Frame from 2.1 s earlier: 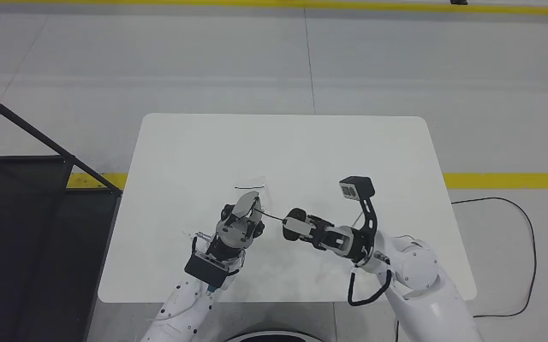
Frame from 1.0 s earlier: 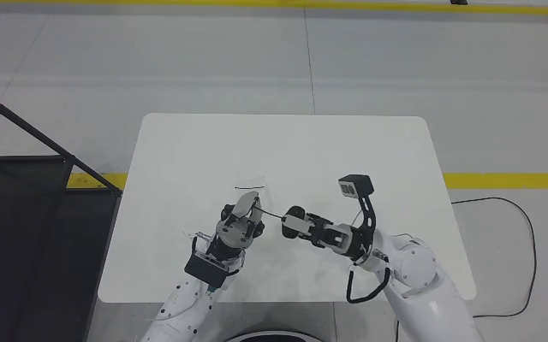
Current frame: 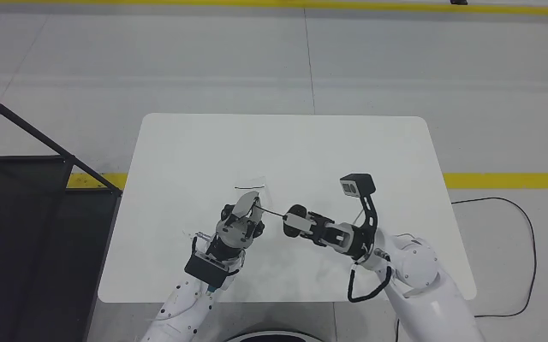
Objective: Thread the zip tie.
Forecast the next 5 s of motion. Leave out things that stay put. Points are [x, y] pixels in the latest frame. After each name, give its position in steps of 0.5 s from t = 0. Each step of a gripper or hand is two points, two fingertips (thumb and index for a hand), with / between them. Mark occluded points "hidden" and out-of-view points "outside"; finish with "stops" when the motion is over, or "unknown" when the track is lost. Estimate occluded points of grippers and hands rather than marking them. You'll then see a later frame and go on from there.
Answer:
robot's right gripper: [284, 216]/[284, 216] [285, 215]/[285, 215] [286, 216]/[286, 215] [283, 215]/[283, 214] [282, 215]/[282, 215] [280, 215]/[280, 215] [280, 215]/[279, 215] [274, 212]/[274, 212] [281, 202]/[281, 202] [279, 205]/[279, 205] [283, 210]/[283, 210]

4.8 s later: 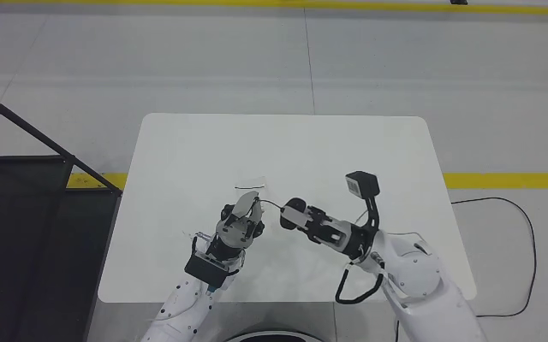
black zip tie: [277, 205] [277, 208] [276, 212] [275, 213] [274, 211] [272, 209] [270, 207] [268, 206] [268, 207] [267, 207] [258, 197]
robot's left gripper: [256, 198]/[257, 199] [256, 198]/[257, 199] [256, 198]/[257, 199] [256, 198]/[257, 199] [256, 198]/[257, 199] [256, 198]/[257, 199] [256, 198]/[257, 199] [256, 198]/[257, 199] [256, 198]/[257, 199] [256, 196]/[257, 197] [244, 182]/[245, 183]
robot's right gripper: [281, 209]/[281, 208] [282, 212]/[282, 211] [284, 217]/[284, 217] [283, 215]/[283, 215] [277, 211]/[277, 211] [276, 210]/[276, 210] [275, 207]/[275, 207] [274, 206]/[274, 206] [270, 204]/[270, 204] [272, 206]/[275, 197] [316, 217]/[307, 190]

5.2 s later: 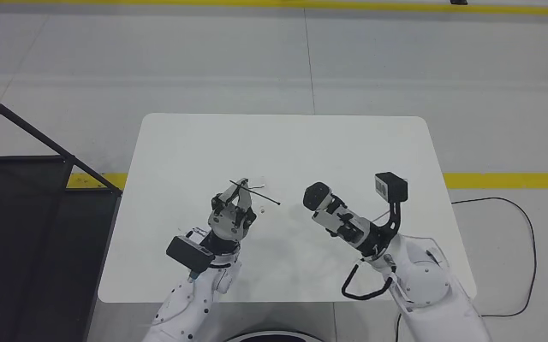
black zip tie: [254, 192] [270, 190] [270, 187] [268, 185] [270, 187] [271, 189] [272, 190] [271, 190] [266, 188] [275, 195] [283, 207]
black zip tie: hidden [267, 189] [268, 189] [269, 191] [272, 194] [273, 196] [273, 196] [272, 196] [281, 196] [285, 201] [284, 211]
robot's left gripper: [242, 182]/[243, 182] [260, 177]/[260, 177] [262, 174]/[262, 174] [263, 172]/[263, 172] [269, 174]/[269, 175] [270, 177]/[270, 177] [270, 177]/[270, 177] [270, 178]/[270, 179] [247, 172]/[256, 208] [228, 173]/[219, 212] [227, 176]/[200, 210]
robot's right gripper: [317, 216]/[309, 189] [309, 238]/[304, 195] [308, 244]/[310, 193] [280, 234]/[296, 192] [275, 226]/[283, 198] [273, 220]/[280, 199] [274, 212]/[276, 205] [275, 208]/[275, 208] [286, 208]/[286, 207] [295, 216]/[295, 215] [288, 227]/[288, 227]

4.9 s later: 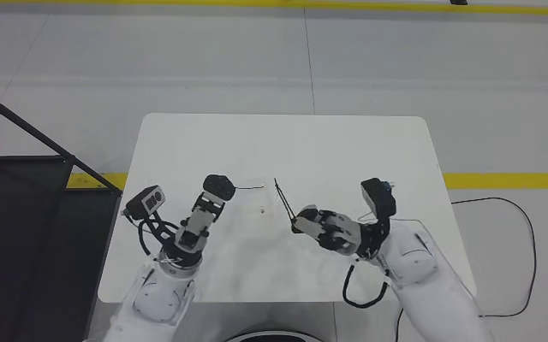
black zip tie: [285, 202] [274, 227] [273, 233] [274, 234] [275, 232] [274, 233] [268, 231] [258, 226] [250, 220] [244, 216] [242, 208]
black zip tie: [286, 206] [276, 230] [274, 235] [274, 235] [274, 233] [274, 234] [275, 234] [278, 233] [285, 233] [284, 235] [273, 231]
robot's left gripper: [224, 176]/[200, 214] [248, 187]/[216, 214] [251, 189]/[219, 215] [253, 208]/[213, 220] [255, 216]/[237, 222] [254, 217]/[245, 220] [254, 214]/[243, 217] [250, 215]/[249, 216] [235, 205]/[234, 205] [225, 202]/[225, 202] [211, 177]/[186, 191]
robot's right gripper: [293, 219]/[293, 219] [287, 243]/[286, 243] [286, 245]/[286, 245] [288, 247]/[287, 247] [286, 243]/[285, 243] [285, 243]/[285, 243] [284, 245]/[284, 245] [286, 244]/[286, 244] [305, 244]/[305, 244] [305, 245]/[305, 245] [284, 243]/[284, 243]

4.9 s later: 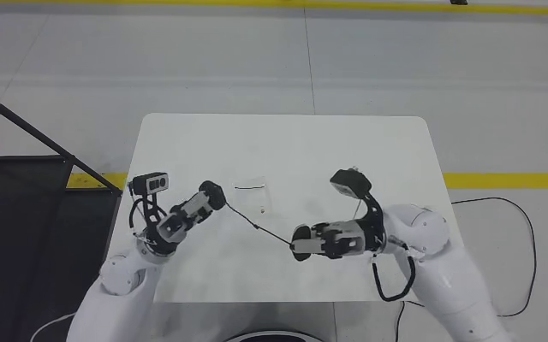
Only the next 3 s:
black zip tie: [239, 214] [253, 186] [255, 185] [264, 178] [266, 178] [262, 179] [259, 180]
black zip tie: [276, 237] [262, 206] [264, 203] [267, 198] [261, 197] [261, 199] [261, 202]
robot's left gripper: [222, 186]/[202, 196] [184, 167]/[172, 181] stops
robot's right gripper: [291, 246]/[290, 246] [270, 215]/[270, 214] [271, 211]/[271, 211] [271, 210]/[272, 210] [267, 212]/[267, 212] [252, 219]/[266, 206] [244, 223]/[273, 199]

